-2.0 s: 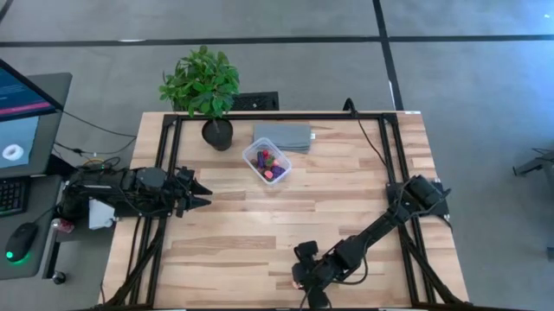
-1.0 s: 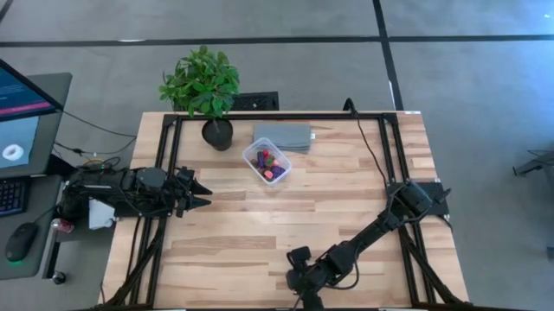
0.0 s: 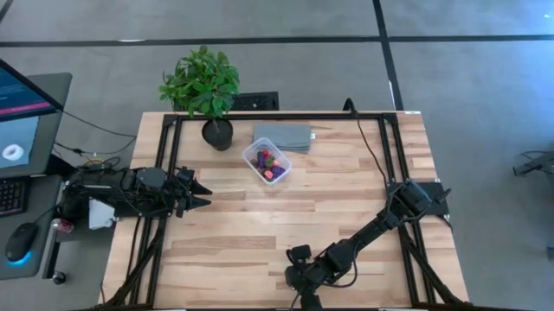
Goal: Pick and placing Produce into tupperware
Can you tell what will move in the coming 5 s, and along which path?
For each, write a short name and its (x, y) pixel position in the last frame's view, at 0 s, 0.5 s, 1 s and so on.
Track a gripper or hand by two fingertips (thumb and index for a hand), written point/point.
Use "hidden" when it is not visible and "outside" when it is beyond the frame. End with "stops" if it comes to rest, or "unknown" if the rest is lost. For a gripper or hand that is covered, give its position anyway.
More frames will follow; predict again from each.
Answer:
pink toy produce piece: hidden hidden hidden hidden hidden (279, 261) (267, 219) (267, 179) (268, 152) (270, 143) (265, 149)
robot's right gripper: (294, 289)/(293, 280) (294, 289)/(293, 280) (294, 290)/(293, 281) (294, 291)/(293, 282) (290, 288)/(289, 279) (276, 265)/(276, 256) (265, 225)/(265, 216) (261, 185)/(262, 177) (264, 155)/(266, 148) (265, 143)/(268, 136) (263, 150)/(266, 145)

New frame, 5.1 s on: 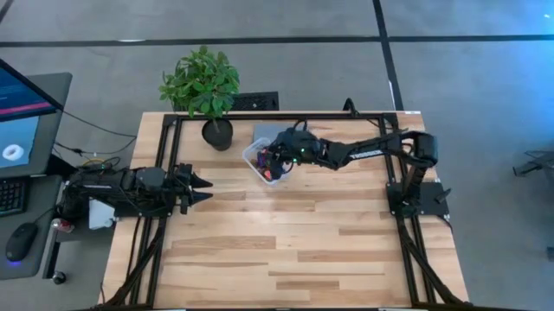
pink toy produce piece: (264, 151) (257, 159) (259, 162) (258, 164) stops
robot's left gripper: (213, 185)/(213, 195) (213, 185)/(213, 194) (213, 185)/(213, 194) (213, 185)/(213, 194) (213, 185)/(213, 194) (213, 185)/(213, 195) (213, 184)/(213, 193) (214, 182)/(213, 192) (213, 173)/(213, 186) stops
robot's right gripper: (260, 154)/(263, 149) (252, 162)/(255, 157) (255, 159)/(258, 154) (255, 158)/(259, 153) (255, 159)/(260, 153) (255, 151)/(260, 141) (285, 155)/(291, 146) (299, 164)/(302, 151) (318, 173)/(318, 160) (328, 175)/(327, 162) (346, 179)/(344, 166)

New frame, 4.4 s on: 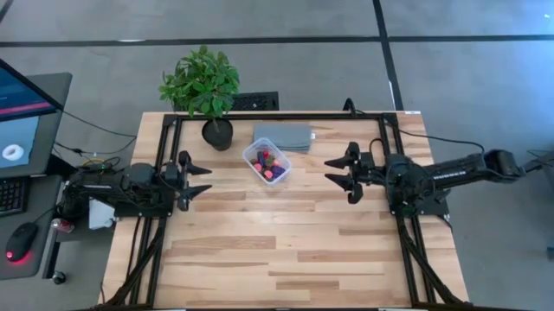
robot's right gripper: (324, 175)/(323, 162) (344, 179)/(341, 166) (358, 172)/(357, 158) (358, 173)/(357, 160) (354, 176)/(353, 163) (355, 175)/(354, 162) (351, 177)/(351, 164) (347, 182)/(347, 170) stops

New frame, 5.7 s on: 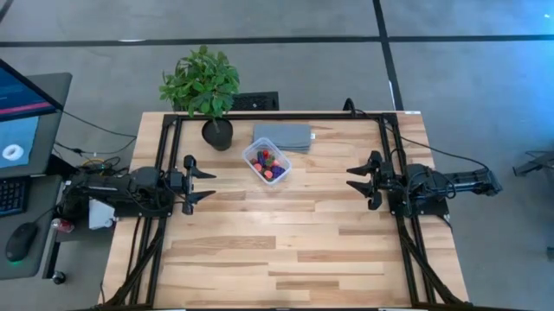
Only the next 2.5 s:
human hand: outside outside outside (2, 244)/(23, 230) (10, 230)/(30, 231) (7, 233)/(27, 232)

